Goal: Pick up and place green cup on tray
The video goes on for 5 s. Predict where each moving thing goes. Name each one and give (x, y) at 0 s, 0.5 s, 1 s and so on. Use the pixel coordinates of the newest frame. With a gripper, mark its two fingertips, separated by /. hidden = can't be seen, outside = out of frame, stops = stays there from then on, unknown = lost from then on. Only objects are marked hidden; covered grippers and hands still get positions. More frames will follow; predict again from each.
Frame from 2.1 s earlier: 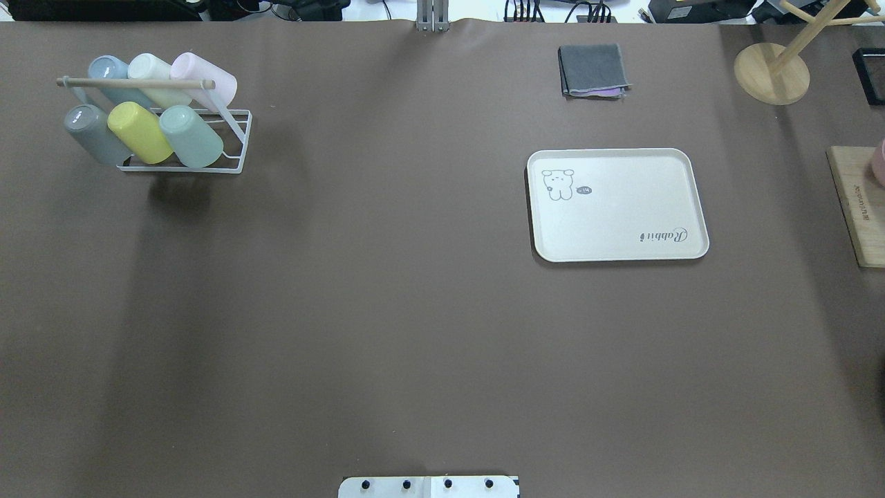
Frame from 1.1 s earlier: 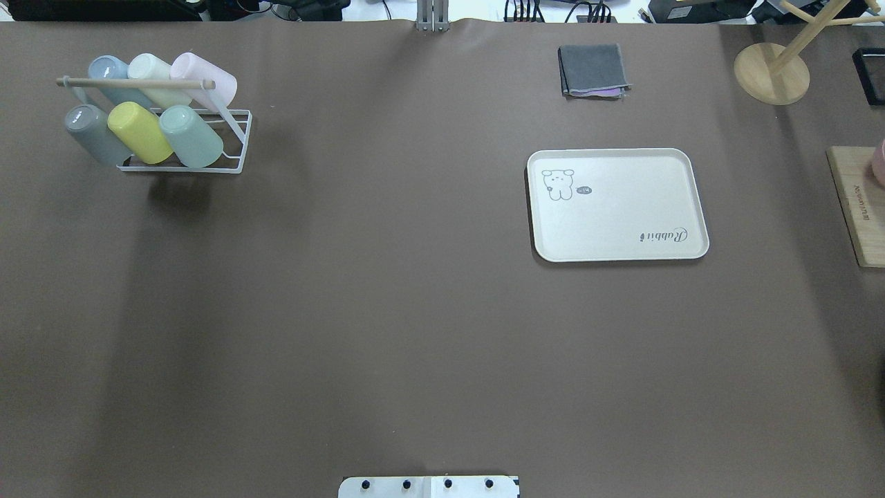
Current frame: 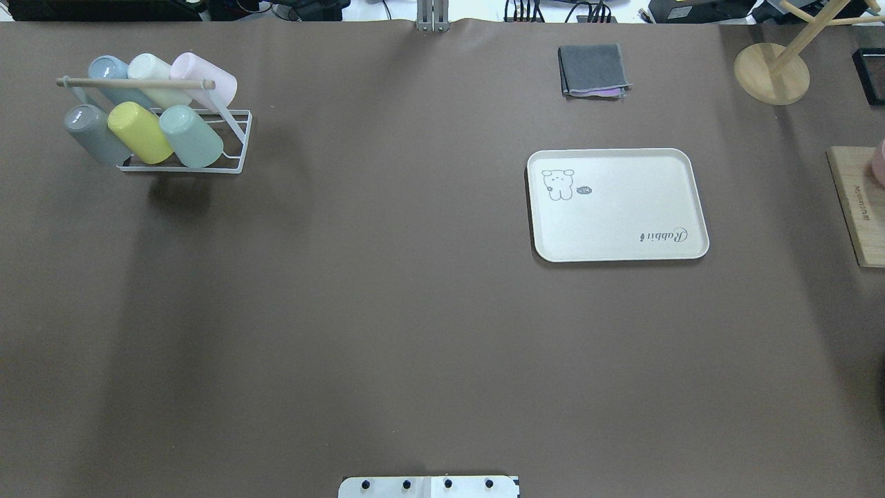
robot's left gripper: outside outside outside outside outside outside outside/(37, 134) (53, 137)/(117, 146) (137, 152)/(179, 197) (161, 166)/(177, 225) (172, 162)/(153, 215)
robot's right gripper: outside outside outside outside (801, 137)/(851, 137) (737, 153)/(780, 156) (696, 158)/(736, 160) (673, 177)/(710, 177) (681, 191)/(712, 191) (690, 195)/(706, 195) (691, 197)/(707, 197)

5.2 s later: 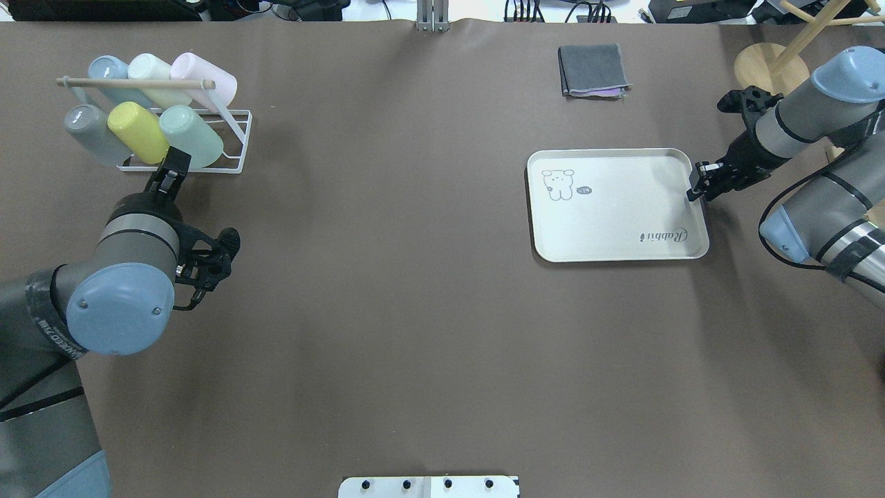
white rectangular tray: (617, 205) (617, 205) (617, 206) (613, 210) (592, 194) (526, 189) (452, 234) (436, 256) (441, 256) (434, 242) (424, 237)
green cup: (191, 136) (191, 136) (191, 136) (191, 136) (191, 136) (191, 136) (191, 136) (189, 136) (186, 133) (180, 123) (170, 101)
robot's left gripper: (173, 159)/(145, 208) (182, 150)/(134, 183) (201, 165)/(151, 191) (214, 170)/(164, 193) (215, 169)/(165, 190) (214, 157)/(165, 179) (217, 147)/(170, 168) (216, 138)/(167, 158) (213, 135)/(164, 155) (202, 121)/(165, 136) (201, 98)/(162, 110)
robot's right gripper: (689, 197)/(706, 197) (688, 197)/(703, 197) (692, 197)/(697, 197) (689, 193)/(690, 193) (679, 181)/(680, 181) (619, 185)/(621, 185) (542, 239)/(544, 240) (520, 249)/(522, 249) (528, 237)/(530, 236) (521, 230)/(523, 230) (512, 227)/(514, 227)

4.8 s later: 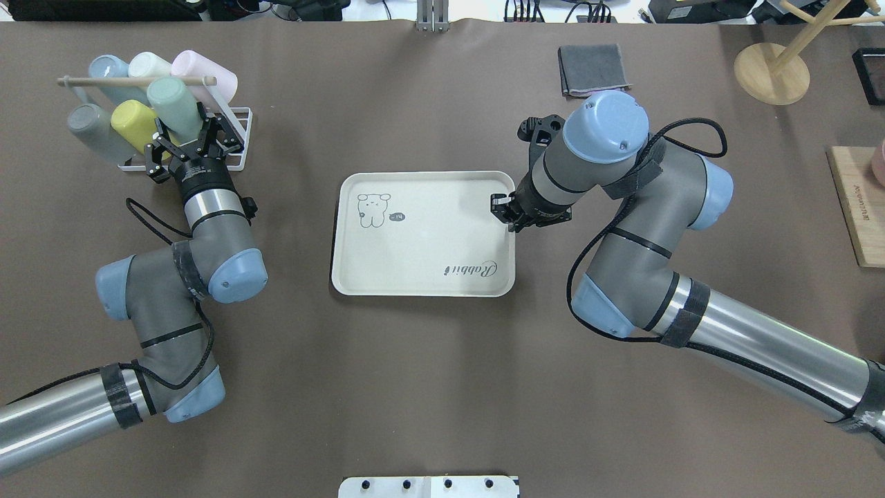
green cup: (176, 109) (161, 88) (157, 77) (155, 67) (267, 118) (379, 171) (419, 197) (425, 207) (425, 216) (430, 226) (421, 233)
robot's left gripper: (200, 108)/(163, 121) (189, 88)/(150, 100) (153, 80)/(112, 94) (178, 66)/(149, 86) (276, 93)/(278, 129) (372, 155)/(389, 193) (416, 187)/(434, 218) (412, 197)/(430, 224) (414, 206)/(432, 232) (423, 213)/(441, 240) (414, 207)/(439, 245)
robot's right gripper: (513, 227)/(515, 227) (511, 233)/(513, 233) (513, 237)/(515, 237) (506, 237)/(525, 239) (510, 227)/(549, 229) (570, 202)/(618, 199) (657, 178)/(706, 168) (762, 164)/(814, 154) outside outside outside

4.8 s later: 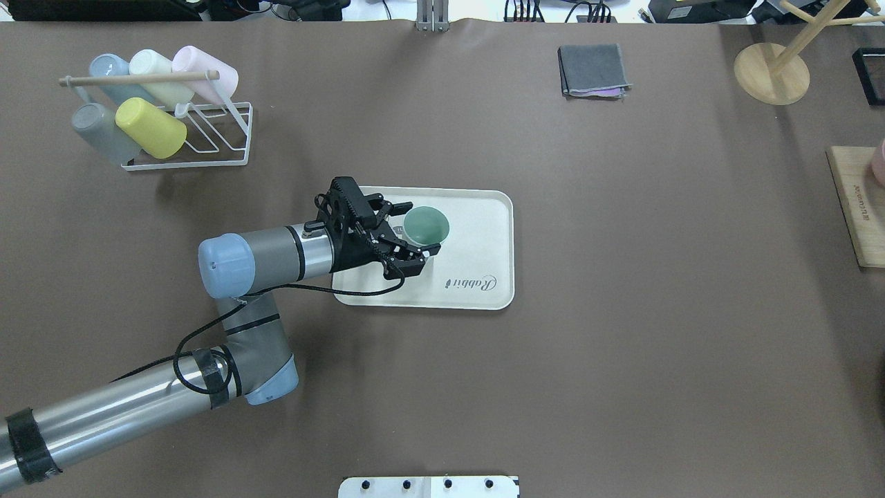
robot's left gripper: (416, 211)/(439, 245) (413, 196)/(439, 235) (416, 143)/(448, 183) (346, 47)/(394, 83) outside/(234, 20) outside outside outside outside outside outside

